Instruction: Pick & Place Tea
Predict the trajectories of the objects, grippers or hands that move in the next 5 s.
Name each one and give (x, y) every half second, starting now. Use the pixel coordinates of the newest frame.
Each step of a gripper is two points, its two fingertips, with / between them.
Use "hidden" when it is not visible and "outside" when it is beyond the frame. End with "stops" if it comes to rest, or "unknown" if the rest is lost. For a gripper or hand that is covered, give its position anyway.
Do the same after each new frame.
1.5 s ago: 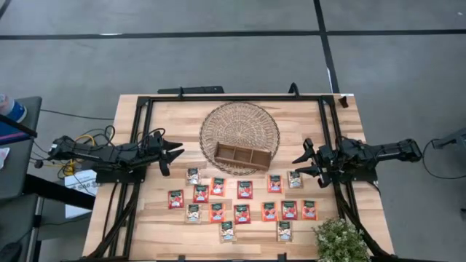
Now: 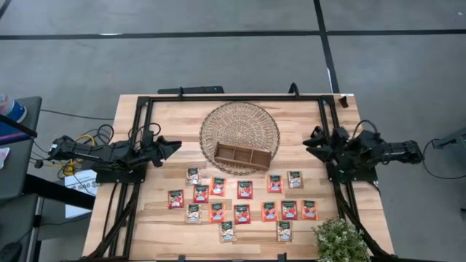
robot's left gripper: (182, 144)/(182, 146) (185, 153)/(184, 156) (185, 156)/(185, 159) (185, 156)/(185, 159) (185, 157)/(185, 160) stops
robot's right gripper: (307, 148)/(304, 143) (302, 153)/(303, 149) (298, 165)/(299, 162) (301, 171)/(303, 162) (298, 175)/(298, 164) (296, 178)/(295, 166) (296, 178)/(295, 167) (292, 176)/(291, 168) (292, 173)/(292, 172) (295, 170)/(295, 170) (279, 154)/(279, 154)

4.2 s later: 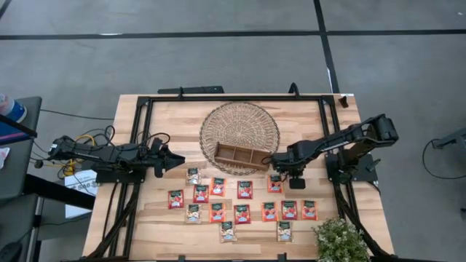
robot's right gripper: (293, 172)/(293, 171) (294, 167)/(294, 167) (269, 150)/(269, 150) (262, 150)/(262, 150) (261, 151)/(261, 151) (263, 149)/(263, 149) (262, 150)/(262, 150) (264, 150)/(264, 150) (263, 151)/(263, 150) (264, 151)/(265, 146) (265, 151)/(266, 146)

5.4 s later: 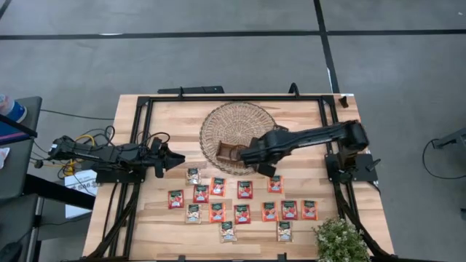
robot's right gripper: (272, 153)/(274, 148) (285, 187)/(286, 181) (285, 228)/(285, 222) (282, 233)/(281, 226) (285, 237)/(283, 226) (284, 230)/(282, 221) (282, 230)/(281, 222) (283, 227)/(282, 220) (283, 224)/(282, 221) stops

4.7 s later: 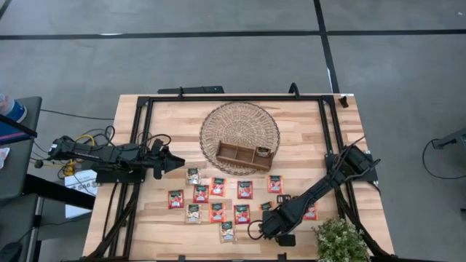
robot's right gripper: (285, 224)/(285, 224) (283, 224)/(283, 224) (279, 209)/(279, 209) (262, 175)/(262, 175) (257, 146)/(257, 146) (261, 143)/(261, 143) (265, 147)/(265, 147) (263, 145)/(263, 145) stops

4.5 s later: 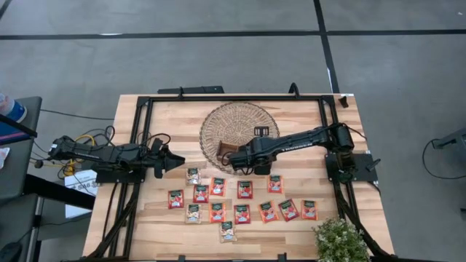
robot's left gripper: (185, 161)/(185, 164) (185, 161)/(185, 164) (185, 161)/(185, 164) (185, 161)/(185, 164) (185, 161)/(185, 164) (185, 162)/(184, 166) (184, 163)/(183, 166) (186, 159)/(186, 163) (188, 162)/(190, 167) (191, 164)/(192, 170) (192, 168)/(193, 174)
robot's right gripper: (262, 147)/(262, 147) (262, 147)/(262, 147) (261, 149)/(260, 147) (260, 158)/(260, 152) (252, 179)/(250, 173) (271, 179)/(272, 173) (282, 187)/(284, 182) (281, 148)/(283, 144) (280, 143)/(281, 139) (280, 150)/(280, 146) (280, 150)/(280, 146)

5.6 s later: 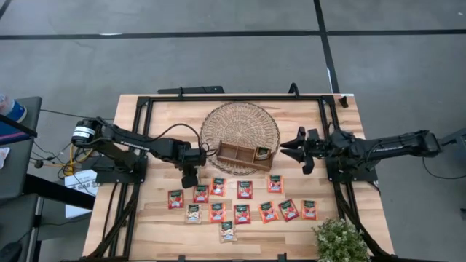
beige tea packet: (193, 176) (193, 176) (194, 175) hidden hidden hidden (237, 144) stops
robot's left gripper: (193, 167)/(194, 172) (193, 169)/(193, 175) (194, 169)/(195, 174) (195, 170)/(195, 170) (213, 147)/(213, 147) (234, 138)/(234, 138) (235, 137)/(235, 137) (236, 137)/(236, 137) (234, 138)/(234, 138) (234, 140)/(234, 140) (236, 136)/(236, 138)
robot's right gripper: (280, 150)/(280, 145) (282, 148)/(281, 144) (281, 149)/(281, 145) (281, 149)/(281, 145) (278, 152)/(277, 148) (263, 152)/(262, 146) (243, 144)/(244, 136) (234, 144)/(235, 137) (236, 143)/(236, 140) (236, 142)/(236, 142) (242, 139)/(242, 139)

